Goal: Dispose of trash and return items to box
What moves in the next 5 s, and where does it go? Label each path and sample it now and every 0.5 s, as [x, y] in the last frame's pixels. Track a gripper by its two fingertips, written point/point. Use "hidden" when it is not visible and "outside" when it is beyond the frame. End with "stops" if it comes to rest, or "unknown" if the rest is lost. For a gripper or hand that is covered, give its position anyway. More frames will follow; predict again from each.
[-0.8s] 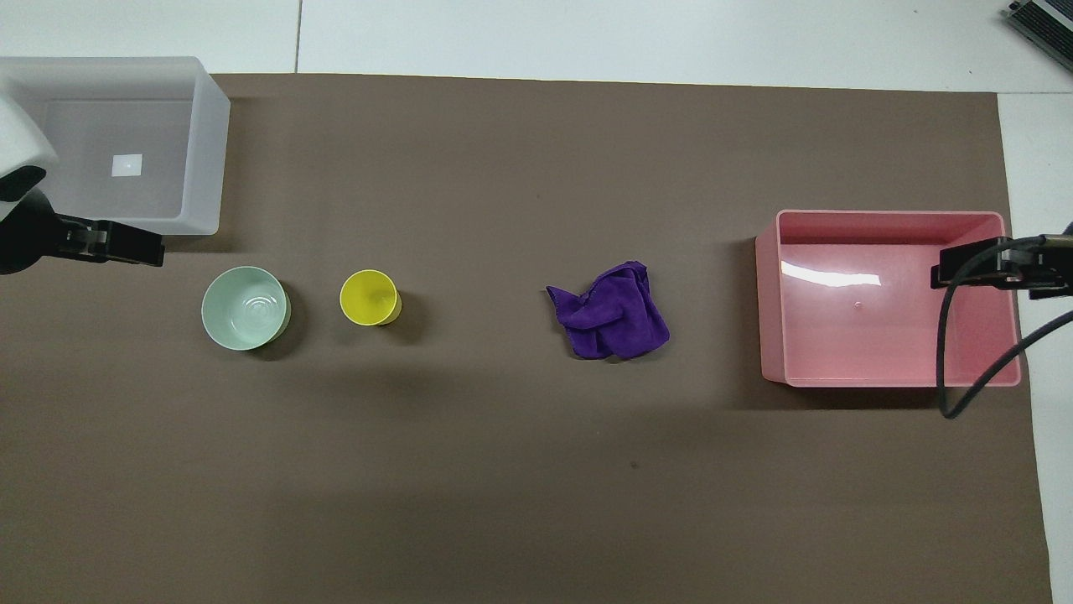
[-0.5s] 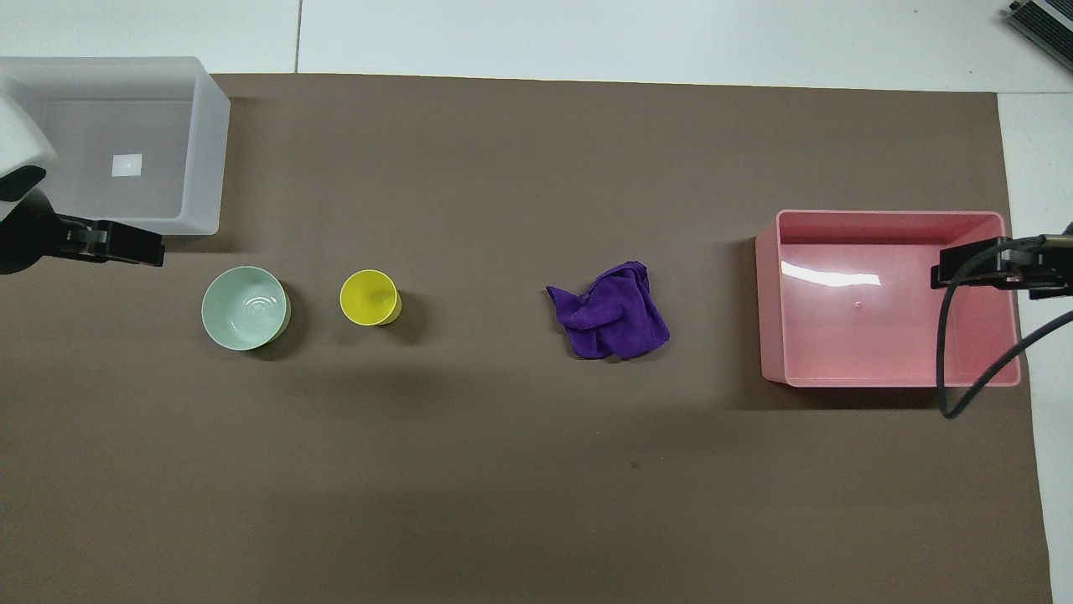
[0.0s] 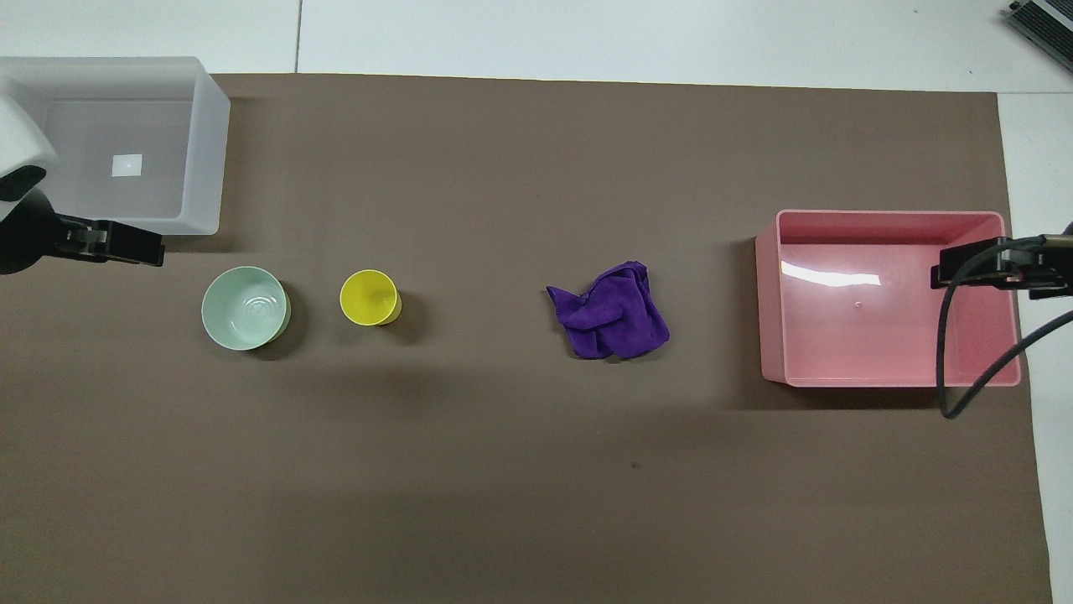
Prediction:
pale green bowl: [245, 309] [245, 309] [245, 309] [245, 309] [245, 309] [241, 300] [210, 251] [120, 143] [133, 133] [153, 142] [160, 155]
purple cloth: [610, 312] [610, 312] [610, 312] [611, 312] [617, 310] [628, 299] [679, 262] [876, 266] [869, 287] [851, 300] [847, 302]
robot's left gripper: [159, 253]/[71, 247] [155, 249]/[69, 245] [169, 256]/[91, 255] [217, 286]/[153, 289] [241, 300]/[186, 306] [222, 300]/[218, 300] [158, 234]/[156, 234] [79, 149]/[77, 149] [97, 129]/[95, 130] [137, 160]/[132, 161] [135, 143]/[80, 144]
robot's right gripper: [1030, 288]/[937, 278] [921, 268]/[837, 268] [715, 268]/[650, 273] [675, 295]/[619, 302] [646, 305]/[628, 308] [644, 289]/[638, 289] [719, 242]/[713, 241] [907, 258]/[900, 258] [885, 296]/[879, 295] [882, 297]/[860, 294] [884, 279]/[821, 270]

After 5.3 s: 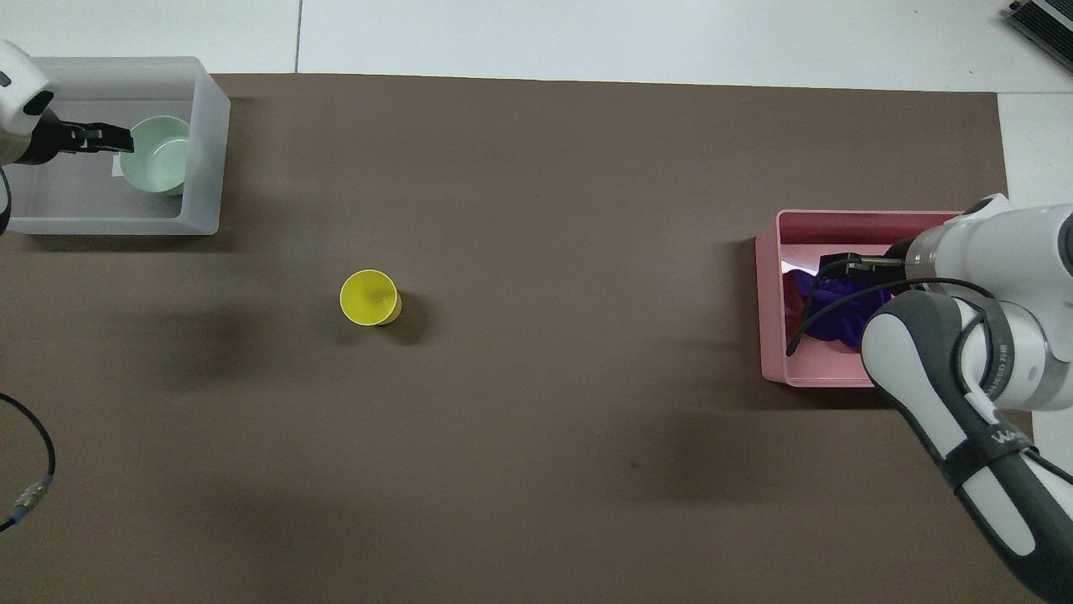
yellow cup: [371, 299] [371, 299] [371, 299] [371, 299] [351, 280] [268, 201] [148, 138] [119, 128] [153, 154] stops
robot's left gripper: [162, 142]/[93, 136] [259, 198]/[191, 187] [348, 257]/[286, 243] [374, 288]/[316, 274] [352, 278]/[341, 276] [247, 196]/[245, 195] [103, 131]/[102, 131] [97, 130]/[96, 131] [139, 154]/[125, 156] [152, 157]/[83, 161] [200, 215]/[122, 207]
robot's right gripper: [866, 277]/[801, 267] [968, 283]/[885, 267] [1064, 303]/[969, 285] [1061, 303]/[965, 289] stops

